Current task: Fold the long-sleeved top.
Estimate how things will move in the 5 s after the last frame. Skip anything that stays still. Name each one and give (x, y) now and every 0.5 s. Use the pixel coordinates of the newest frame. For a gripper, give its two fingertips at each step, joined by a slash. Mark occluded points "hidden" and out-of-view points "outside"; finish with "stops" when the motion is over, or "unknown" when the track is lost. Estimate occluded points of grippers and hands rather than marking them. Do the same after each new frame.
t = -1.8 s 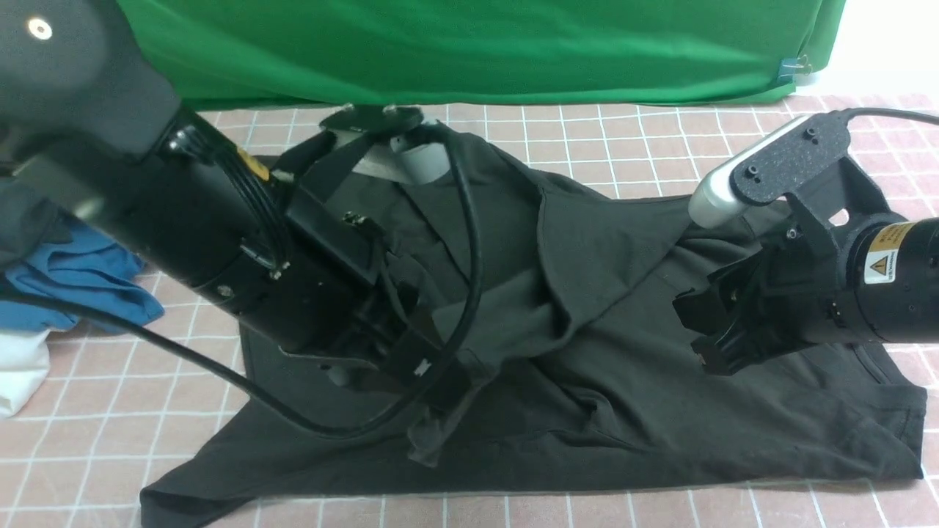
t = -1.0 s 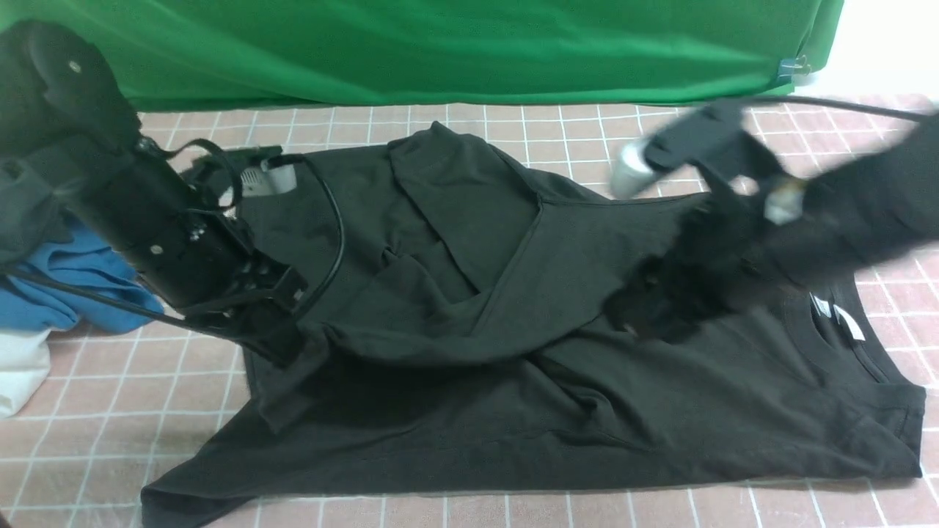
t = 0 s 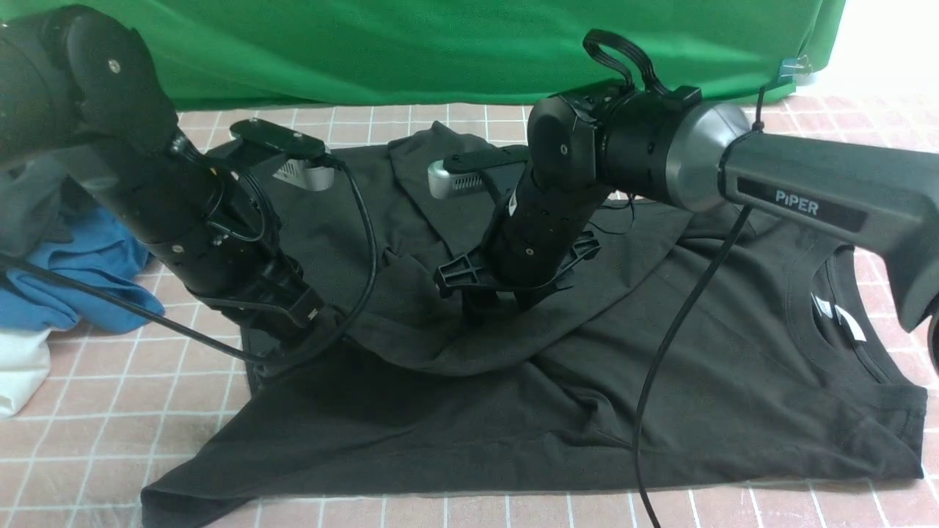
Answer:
robot's left gripper: (295, 330)/(298, 332) (297, 332)/(300, 333) (305, 355)/(308, 357) (272, 351)/(275, 353) (285, 350)/(288, 353) (281, 387)/(284, 390) (282, 387)/(285, 390) (289, 384)/(292, 386) (434, 382)/(437, 384) (339, 376)/(342, 377) (285, 345)/(291, 347)
robot's right gripper: (472, 315)/(520, 304) (479, 320)/(497, 315) (503, 294)/(505, 293) (479, 317)/(479, 286) (479, 356)/(462, 308) (481, 357)/(468, 320) (487, 366)/(480, 349) (492, 342)/(491, 339) (549, 223)/(549, 219) (539, 220)/(539, 217) (488, 180)/(489, 169)

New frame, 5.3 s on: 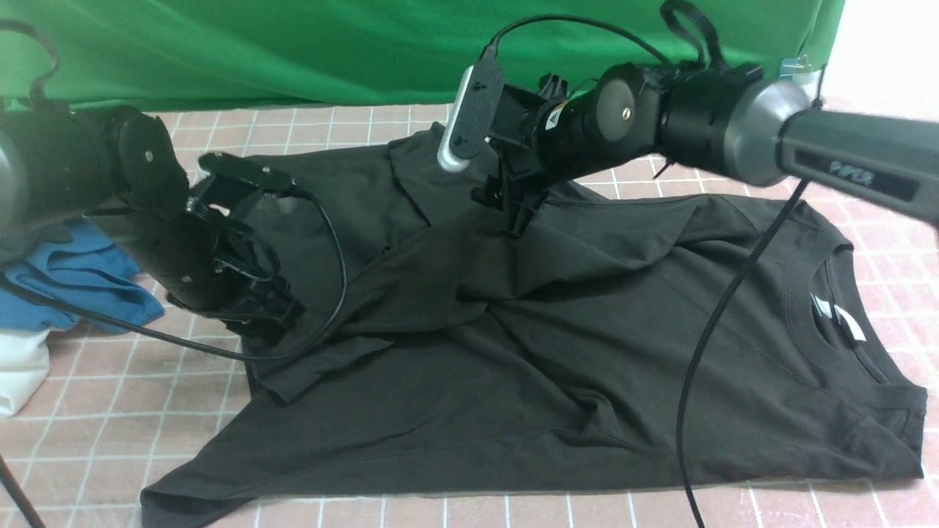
dark long-sleeved top: (560, 339) (560, 339) (560, 339) (560, 339) (560, 339) (560, 339) (560, 339) (561, 336) (563, 329) (573, 314) (575, 311)
robot's left gripper: (246, 317)/(278, 333) (252, 308)/(283, 331) (303, 347)/(332, 383) (310, 373)/(313, 377) (279, 420)/(281, 424) (260, 437)/(279, 464) (289, 428)/(299, 444) (294, 421)/(295, 424) (281, 429)/(283, 431) (237, 451)/(239, 453) (181, 505)/outside
robot's right gripper: (481, 197)/(499, 149) (588, 256)/(591, 248) (583, 387)/(588, 377) (585, 464)/(589, 450) (674, 355)/(684, 340) (732, 244)/(771, 234) (714, 206)/(759, 196) (706, 220)/(720, 215) (748, 142)/(751, 141) (776, 124)/(779, 123) (782, 108)/(820, 98)

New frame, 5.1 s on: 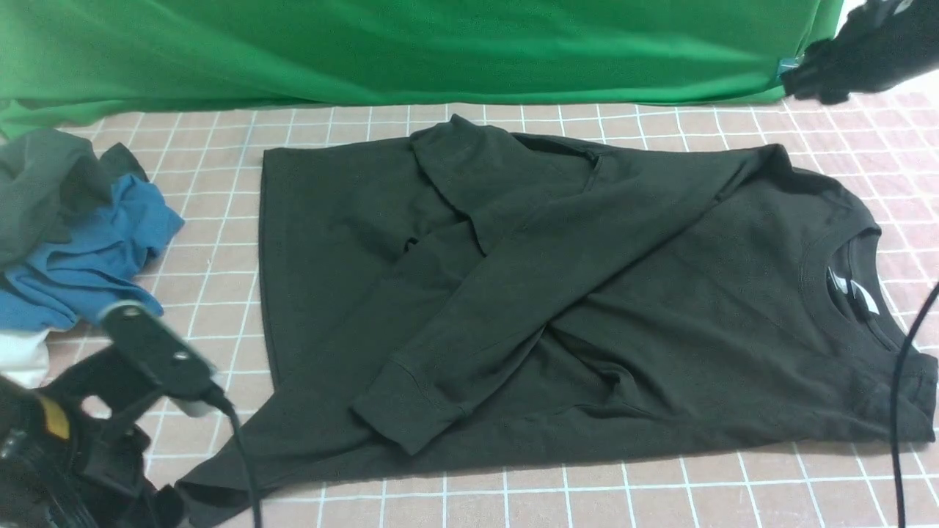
dark long-sleeved top: (575, 311) (575, 311) (570, 314) (547, 332) (531, 343) (540, 358) (562, 396) (557, 387) (553, 344) (565, 320) (569, 314)
robot's left gripper: (149, 505)/outside (167, 454)/(197, 496) (204, 483)/(207, 487) outside outside outside outside (180, 477)/(181, 482) (252, 289)/(254, 292) (260, 237)/(262, 240) (279, 234)/(283, 240)
robot's right gripper: (795, 93)/(826, 85) (798, 25)/(832, 13) (791, 74)/(824, 62) (867, 332)/(903, 321) (868, 404)/outside (858, 423)/(907, 436) outside outside (908, 280)/(921, 281) (882, 249)/(894, 251) (865, 213)/(929, 221)

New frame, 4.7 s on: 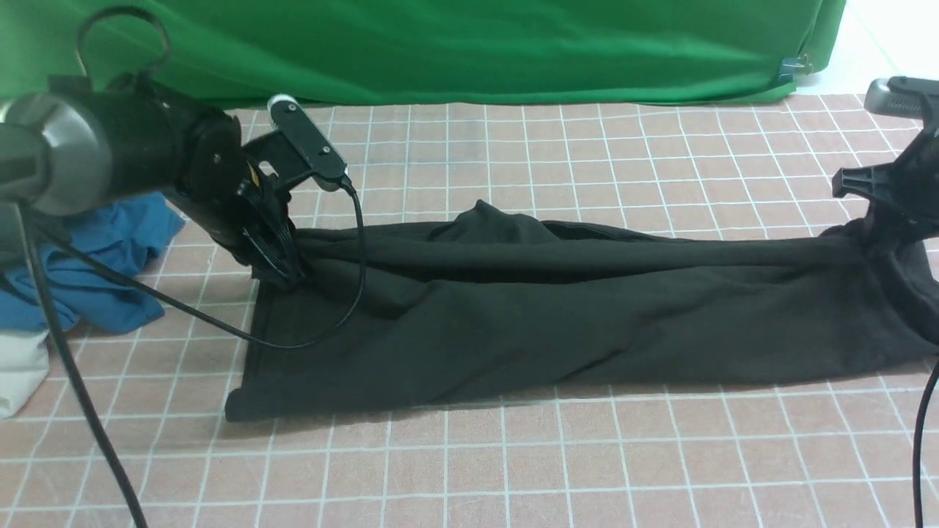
dark long-sleeved top: (569, 314) (569, 314) (570, 313) (575, 308) (575, 308) (575, 308) (575, 308) (575, 308) (575, 308) (602, 307) (674, 305)
robot's left gripper: (272, 245)/(274, 248) (276, 222)/(291, 241) (257, 136)/(272, 146) (369, 308)/(371, 309) (336, 266)/(338, 267) (344, 277)/(345, 278) (225, 245)/(227, 246) (328, 196)/(329, 197) (461, 401)/(463, 403) (444, 392)/(446, 394) (387, 367)/(388, 370)
robot's right gripper: (868, 237)/(893, 241) (897, 187)/(928, 189) (781, 260)/(784, 259) (788, 175)/(791, 175) (606, 241)/(609, 239) (563, 281)/(566, 280) (621, 271)/(625, 269) (855, 221)/(913, 225) (869, 281)/(932, 284) (883, 291)/(905, 292) outside

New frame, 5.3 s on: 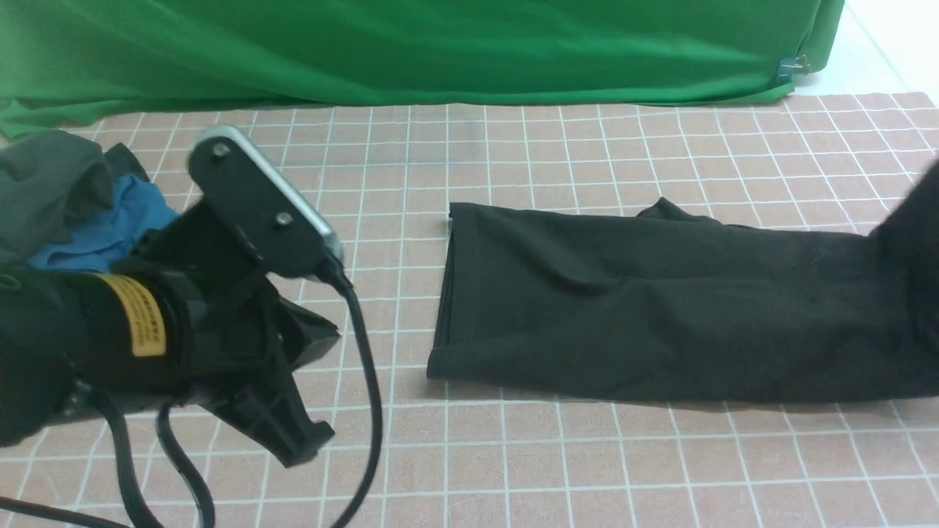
dark long-sleeved top: (722, 305) (701, 267) (637, 282) (602, 297) (596, 304) (602, 304) (610, 308) stops
robot's left gripper: (318, 336)/(320, 338) (313, 337)/(315, 339) (314, 338)/(316, 340) (314, 338)/(316, 341) (324, 331)/(326, 333) (475, 275)/(477, 277) (530, 230)/(532, 232) (623, 313)/(624, 314) (572, 386)/(573, 387) (503, 84)/(506, 86) (246, 418)/(248, 421)
robot's right gripper: outside (757, 67)/(765, 73) (566, 113)/(574, 118) (472, 190)/(489, 198) (525, 175)/(565, 175) (725, 335)/(728, 335) (778, 351)/(781, 351) (753, 222)/(756, 221) (765, 220)/(768, 219) outside outside

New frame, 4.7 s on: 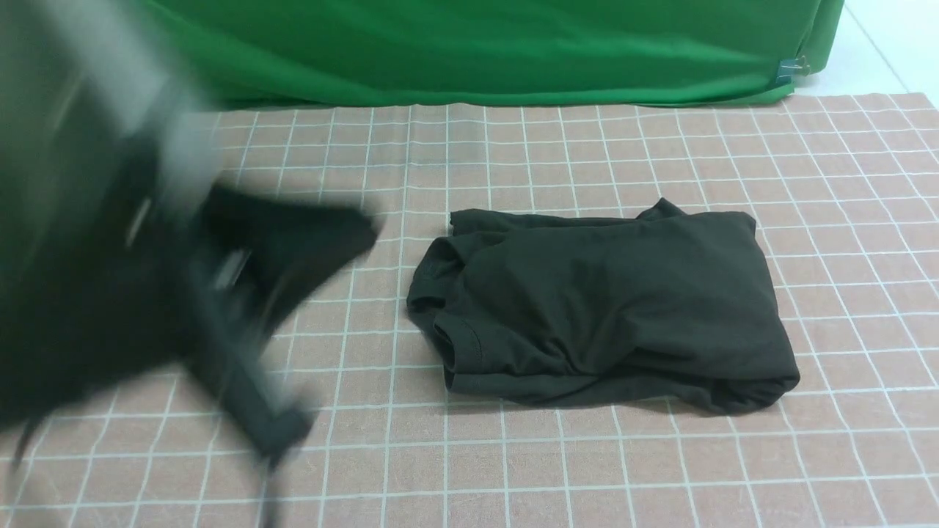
robot's left gripper: (359, 223)/(361, 226) (198, 457)/(200, 460) (202, 484)/(204, 487) (202, 484)/(204, 487) (202, 484)/(204, 487) (202, 484)/(205, 487) (203, 485)/(205, 488) (175, 415)/(178, 418) (63, 427)/(66, 427) (52, 443)/(55, 443) (53, 443)/(56, 443)

